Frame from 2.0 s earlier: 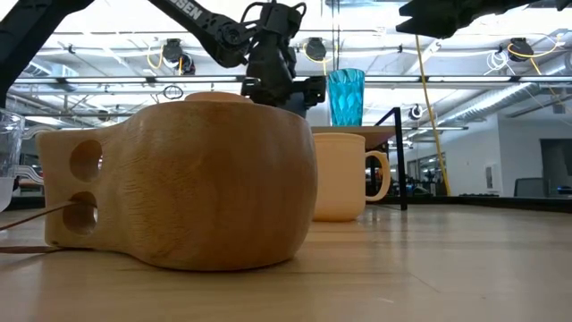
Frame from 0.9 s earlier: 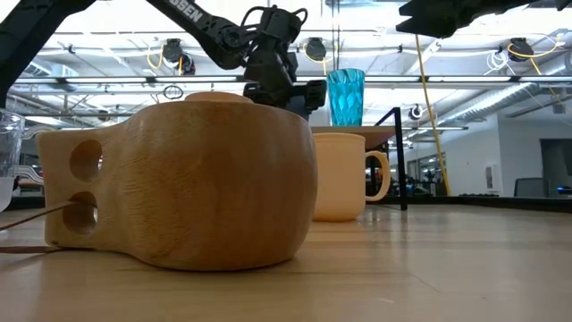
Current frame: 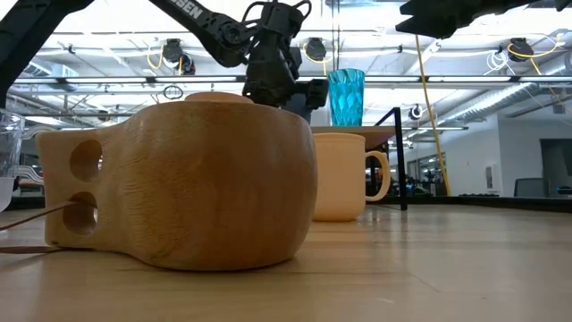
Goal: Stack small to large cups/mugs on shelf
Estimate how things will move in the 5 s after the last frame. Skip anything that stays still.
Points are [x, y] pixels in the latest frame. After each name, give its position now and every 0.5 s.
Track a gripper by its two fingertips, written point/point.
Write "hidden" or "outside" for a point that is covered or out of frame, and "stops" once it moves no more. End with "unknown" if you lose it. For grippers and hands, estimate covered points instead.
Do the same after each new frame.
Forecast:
robot's left gripper: [281, 105]/[313, 108] [281, 102]/[312, 107] [280, 102]/[311, 109] [278, 91]/[310, 96] [273, 54]/[307, 57] outside outside outside outside outside outside
robot's right gripper: [399, 16]/[396, 32] [399, 16]/[396, 33] [399, 17]/[396, 33] [399, 17]/[396, 33] [399, 18]/[396, 34] [399, 15]/[396, 35] outside/[390, 25] [398, 11]/[384, 43] [395, 23]/[381, 46] stops

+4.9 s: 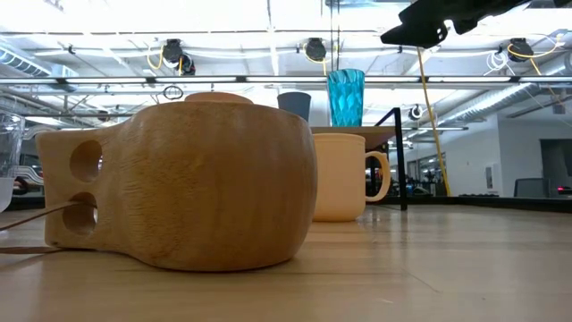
clear plastic cup: [2, 159] [2, 159] [2, 159] [2, 159] [2, 159] [2, 159] [2, 159] [1, 158] [5, 130] [54, 85] [161, 40]

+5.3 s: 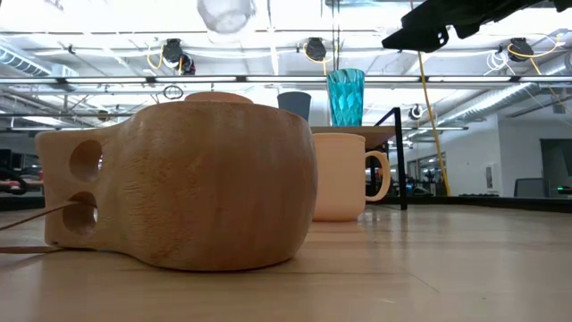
clear plastic cup: [226, 13] [234, 62] hidden hidden hidden hidden hidden hidden hidden hidden hidden
robot's left gripper: outside [222, 53]/[222, 53] [232, 96]/[232, 96] [228, 101]/[228, 101] [229, 105]/[229, 105] [236, 105]/[233, 105] [237, 105]/[233, 105] [234, 91]/[231, 91] [230, 43]/[229, 44] outside outside
robot's right gripper: [399, 31]/[383, 51] [399, 31]/[383, 51] [399, 31]/[383, 51] [399, 31]/[383, 51] [399, 31]/[383, 51] [399, 31]/[383, 51] [399, 31]/[383, 51] [399, 31]/[383, 51] [398, 30]/[383, 52] [397, 27]/[384, 54] [393, 16]/[382, 49]

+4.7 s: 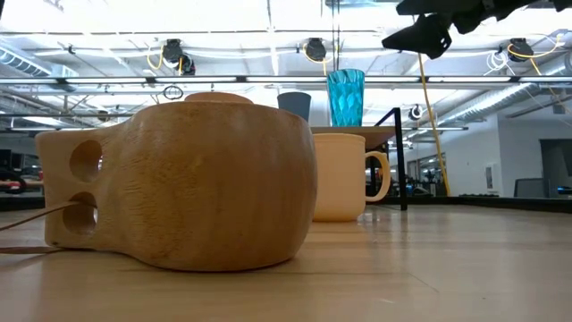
robot's left gripper: outside outside outside outside outside [217, 10]/[215, 5] [219, 13]/[217, 9] [214, 25]/[210, 20] [190, 54]/[172, 40] [198, 54]/[170, 46] [219, 79]/[192, 78]
robot's right gripper: [394, 19]/[382, 50] [393, 16]/[382, 48] [389, 4]/[378, 38] [386, 23]/[378, 52] [378, 37]/[372, 67] [366, 29]/[362, 57] [365, 6]/[357, 32] [352, 16]/[341, 40] [351, 18]/[340, 41] [344, 8]/[334, 34] [356, 6]/[342, 33]

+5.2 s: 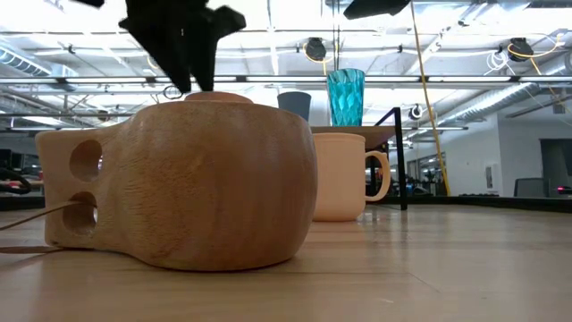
tall salmon-pink cup: [220, 157] [224, 154] [240, 79] [257, 18] [267, 13] [282, 4] [285, 4] [329, 0] hidden hidden hidden
robot's left gripper: [209, 95]/[189, 94] [206, 114]/[203, 114] [211, 42]/[210, 42] outside outside outside outside outside outside [282, 7]/outside [308, 22]/outside
robot's right gripper: outside/[346, 27] outside/[351, 20] outside/[346, 19] outside outside/[293, 15] [262, 9]/[283, 34] [265, 12]/[282, 31] outside/[315, 15] outside outside outside

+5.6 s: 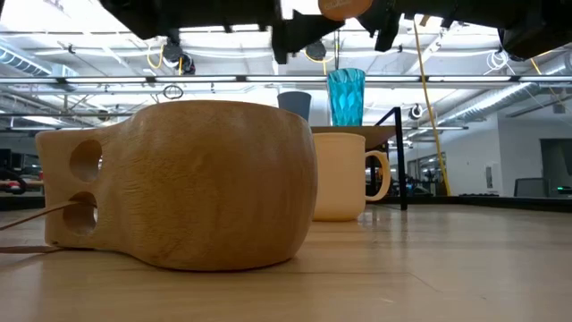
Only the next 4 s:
tall salmon-pink cup: [346, 0] [346, 0] [347, 0] [347, 0] [346, 1] [345, 8] [343, 18] stops
robot's left gripper: [348, 16]/outside [365, 14]/outside [365, 14]/outside [366, 8]/outside [366, 11]/outside [365, 23]/outside [358, 49]/[369, 18] [357, 55]/[368, 25] [356, 55]/[368, 25]
robot's right gripper: outside/[325, 1] outside/[324, 0] outside/[324, 3] outside/[323, 9] outside/[361, 35] outside outside outside outside

